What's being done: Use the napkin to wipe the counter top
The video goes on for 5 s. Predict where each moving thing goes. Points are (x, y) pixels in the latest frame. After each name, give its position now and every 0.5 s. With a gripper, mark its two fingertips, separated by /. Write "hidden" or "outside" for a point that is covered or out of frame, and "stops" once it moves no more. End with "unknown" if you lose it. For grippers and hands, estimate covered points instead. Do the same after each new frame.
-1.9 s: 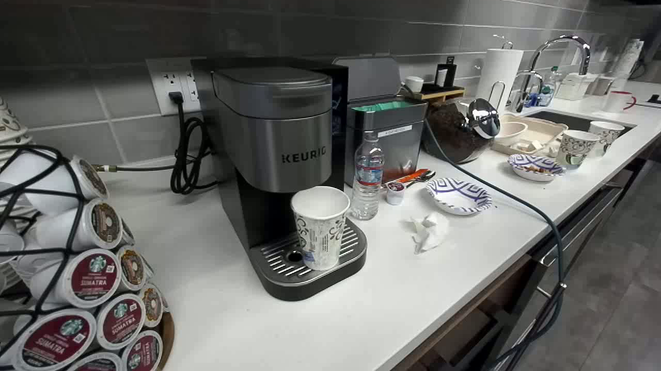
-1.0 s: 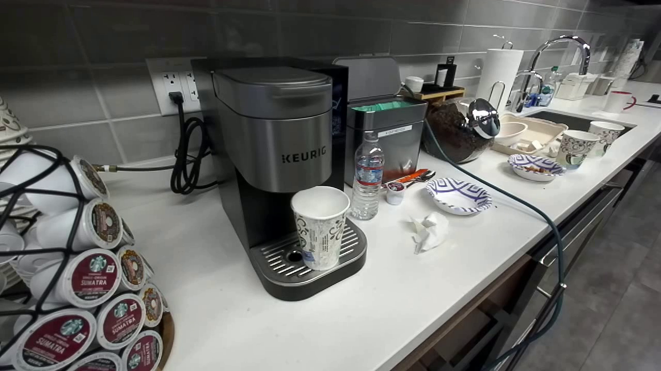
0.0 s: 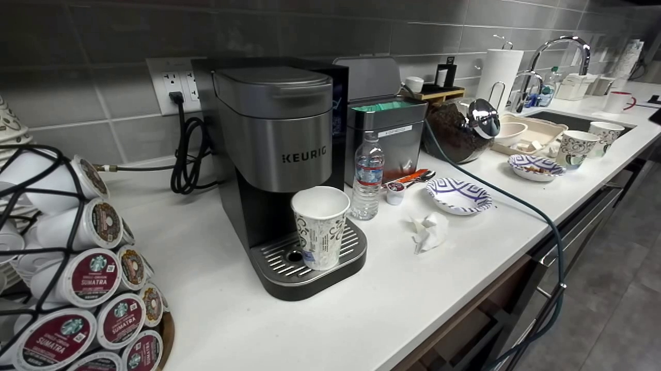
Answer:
gripper: outside/(655, 127) (641, 153)/(618, 146) (621, 148)/(595, 140) (559, 173)/(523, 166) (550, 176)/(513, 168) (540, 197)/(500, 189) (526, 213)/(482, 205) (488, 208)/(449, 214) (475, 210)/(437, 221) (456, 228)/(420, 236) (446, 226)/(417, 231)

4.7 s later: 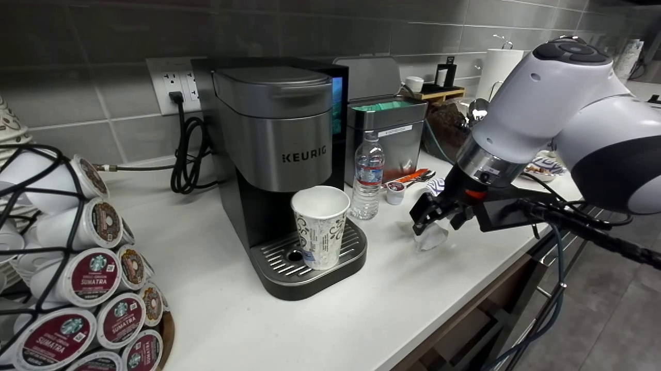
crumpled white napkin: (429, 232) (429, 233) (460, 225) (504, 213) (529, 214) (505, 214) (485, 195) (481, 195) (507, 213) (545, 235) (561, 201)
empty purple patterned paper bowl: (460, 197) (460, 197) (462, 196) (466, 195) (475, 198) (470, 196) (449, 185) (444, 183) stops
gripper: (452, 225)/(417, 231) (438, 233)/(419, 237) (436, 234)/(433, 234) (505, 217)/(502, 218) (530, 216)/(528, 216) (510, 216)/(507, 217) (488, 199)/(485, 199) (485, 198)/(483, 198) (511, 211)/(509, 211) (560, 255)/(557, 256) (569, 227)/(566, 227)

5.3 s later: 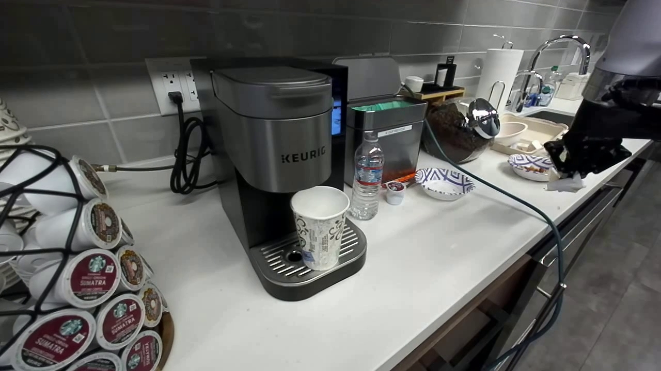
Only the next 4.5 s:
crumpled white napkin: (564, 177) (547, 176) (528, 173) (523, 175) (538, 177) (566, 182) (604, 187) (631, 181) (585, 173) (523, 170)
gripper: (565, 186)/(562, 186) (546, 180)/(544, 180) (522, 177)/(520, 177) (521, 180)/(519, 180) (539, 182)/(537, 182) (570, 185)/(567, 185) (613, 195)/(610, 196) (643, 188)/(640, 188) (582, 180)/(578, 180) (516, 173)/(514, 173)

